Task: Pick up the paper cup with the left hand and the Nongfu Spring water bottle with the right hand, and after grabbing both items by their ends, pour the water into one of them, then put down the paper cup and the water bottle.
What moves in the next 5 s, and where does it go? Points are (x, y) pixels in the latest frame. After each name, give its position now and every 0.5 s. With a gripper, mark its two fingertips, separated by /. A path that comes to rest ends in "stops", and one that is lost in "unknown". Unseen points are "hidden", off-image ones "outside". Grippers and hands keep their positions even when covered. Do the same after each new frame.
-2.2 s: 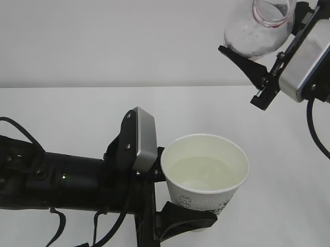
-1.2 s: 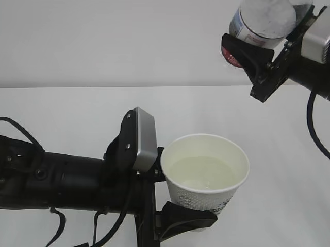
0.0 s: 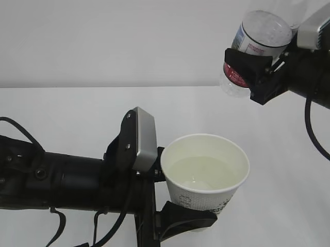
clear water bottle with red label: (263, 38) (268, 46) (275, 55) (278, 62) (280, 69) (281, 78) (277, 91) (274, 102) (273, 102) (269, 98) (262, 95)
robot's left gripper: (200, 177)/(210, 212) (200, 177)/(210, 212) (200, 177)/(210, 212) (200, 177)/(210, 212) (200, 177)/(210, 212) (199, 175)/(210, 209) (198, 172)/(210, 205) stops
robot's right gripper: (230, 55)/(253, 38) (237, 59)/(261, 48) (246, 66)/(270, 59) (255, 75)/(280, 69) (253, 84)/(278, 78) (255, 95)/(279, 91) (253, 104)/(277, 100) (250, 117)/(273, 113) (250, 117)/(272, 113) (249, 106)/(277, 101) (251, 113)/(280, 108)

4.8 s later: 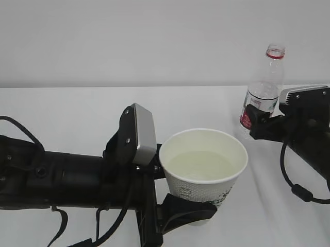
white paper cup: (203, 172) (203, 172) (202, 171) (200, 164) (192, 144) (182, 123) (149, 100) (121, 88) (95, 79) (73, 75) (51, 70)
robot's left gripper: (198, 172)/(210, 204) (198, 172)/(210, 204) (198, 173)/(209, 204) (197, 168)/(209, 197) (190, 148)/(206, 170) (180, 130)/(198, 148) (151, 109)/(169, 122) (123, 96)/(141, 106) (98, 88)/(117, 96) (73, 82)/(93, 87) (51, 79)/(71, 81)
robot's right gripper: (250, 111)/(279, 106) (252, 117)/(281, 112) (260, 105)/(290, 100) (268, 115)/(300, 110) (272, 118)/(302, 113) stops

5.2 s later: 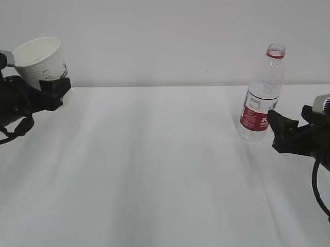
white paper cup: (44, 69) (42, 75) (40, 81) (43, 94) (45, 104) (45, 106) (45, 109) (45, 113) stops
robot's left gripper: (45, 80)/(65, 81) (41, 87)/(61, 87) (36, 87)/(56, 87) (39, 99)/(59, 98) (41, 114)/(61, 113) (39, 119)/(59, 118) (41, 123)/(60, 122) (38, 125)/(65, 124) (30, 123)/(59, 121) (18, 133)/(49, 132) (11, 124)/(42, 122)
robot's right gripper: (272, 118)/(302, 113) (272, 118)/(302, 113) (272, 118)/(302, 113) (272, 118)/(302, 113) (272, 118)/(302, 113) (272, 118)/(302, 113) (272, 118)/(302, 113) (272, 118)/(302, 113) (272, 118)/(302, 113) (272, 118)/(301, 113) (283, 98)/(315, 93)

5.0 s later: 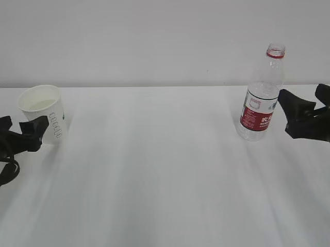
robot's left gripper: (11, 124)/(42, 122) (1, 100)/(32, 99) outside/(4, 66) outside outside outside stops
robot's right gripper: (283, 98)/(315, 93) (293, 87)/(328, 81) (311, 71)/outside outside outside outside outside stops

